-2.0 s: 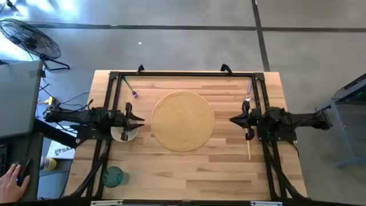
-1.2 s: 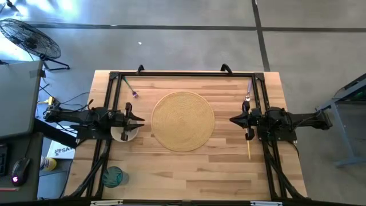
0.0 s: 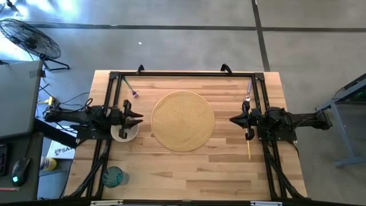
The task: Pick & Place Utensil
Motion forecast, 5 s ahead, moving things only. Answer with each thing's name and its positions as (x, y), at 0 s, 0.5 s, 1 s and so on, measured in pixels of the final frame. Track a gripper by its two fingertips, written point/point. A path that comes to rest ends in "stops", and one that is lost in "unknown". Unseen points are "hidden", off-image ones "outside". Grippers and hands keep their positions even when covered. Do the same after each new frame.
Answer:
robot's left gripper: (143, 117)/(143, 120) (149, 117)/(148, 121) (156, 123)/(155, 126) (154, 132)/(152, 135) (151, 136)/(151, 140) (137, 132)/(138, 136) (132, 130)/(136, 135) (132, 129)/(138, 135) (132, 131)/(138, 136) (132, 132)/(137, 136) (136, 135)/(138, 137)

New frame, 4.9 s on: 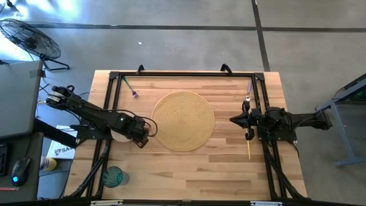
white bowl: (125, 129) (125, 129) (138, 127) (150, 124) (163, 121) (176, 113) (180, 113) (182, 114) stops
robot's left gripper: (136, 135)/(139, 137) (136, 136)/(137, 137) (138, 136)/(138, 136) (145, 135)/(145, 135) (167, 137)/(167, 137) (178, 125)/(178, 125) (180, 125)/(180, 125) (182, 125)/(182, 126) (182, 125)/(182, 126) (182, 121)/(182, 126) (170, 116)/(172, 123)

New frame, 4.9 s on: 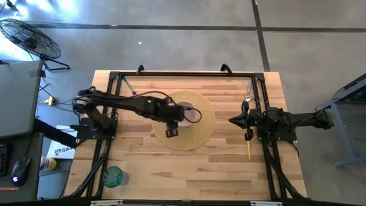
translucent teal cup: (116, 177) (116, 177) (116, 177) (116, 177) (116, 177) (116, 177) (116, 177) (116, 177) (120, 175) (130, 166) (140, 154)
robot's left gripper: (175, 115)/(177, 122) (152, 132)/(154, 139) (145, 143)/(144, 152) (132, 143)/(133, 151) (106, 161)/(110, 167) (105, 166)/(109, 172) (107, 163)/(111, 169) (111, 168)/(112, 172) (115, 169)/(115, 169) (128, 157)/(128, 158) (138, 144)/(138, 145)

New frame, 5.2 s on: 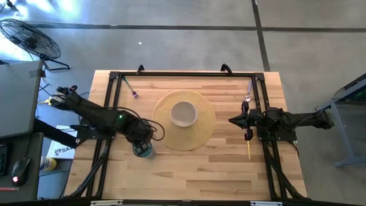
robot's left gripper: (140, 141)/(140, 141) (140, 140)/(140, 140) (138, 140)/(138, 141) (138, 138)/(140, 141) (132, 142)/(135, 149) (123, 161)/(129, 175) (131, 163)/(136, 177) (132, 156)/(138, 169) (137, 153)/(142, 165) stops

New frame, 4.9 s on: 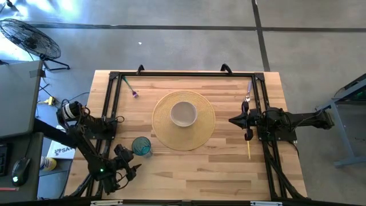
robot's left gripper: (135, 153)/(141, 164) (139, 151)/(145, 164) (141, 146)/(146, 160) (143, 144)/(149, 158) (146, 144)/(152, 157) (148, 144)/(154, 157) (148, 143)/(154, 157) (149, 143)/(156, 155) (150, 144)/(155, 154) (148, 142)/(154, 153) (148, 141)/(153, 152)

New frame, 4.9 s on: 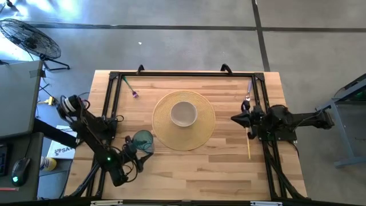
translucent teal cup: (144, 141) (151, 138) (158, 140) (164, 142) (169, 137) (173, 132) (177, 130) (180, 128) (181, 127) (181, 127) (185, 123)
robot's left gripper: (148, 142)/(153, 153) (153, 139)/(158, 151) (164, 139)/(168, 151) (170, 141)/(172, 155) (174, 135)/(177, 149) (178, 132)/(180, 145) (183, 129)/(185, 142) (184, 128)/(186, 141) (185, 127)/(187, 140) (185, 127)/(187, 140) (182, 128)/(184, 142)
robot's right gripper: (231, 119)/(231, 118) (227, 124)/(227, 124) (204, 135)/(204, 134) (186, 145)/(185, 137) (182, 147)/(181, 130) (181, 146)/(181, 128) (181, 143)/(181, 126) (181, 142)/(181, 125) (181, 142)/(181, 126) (181, 140)/(181, 126) (181, 138)/(182, 124)

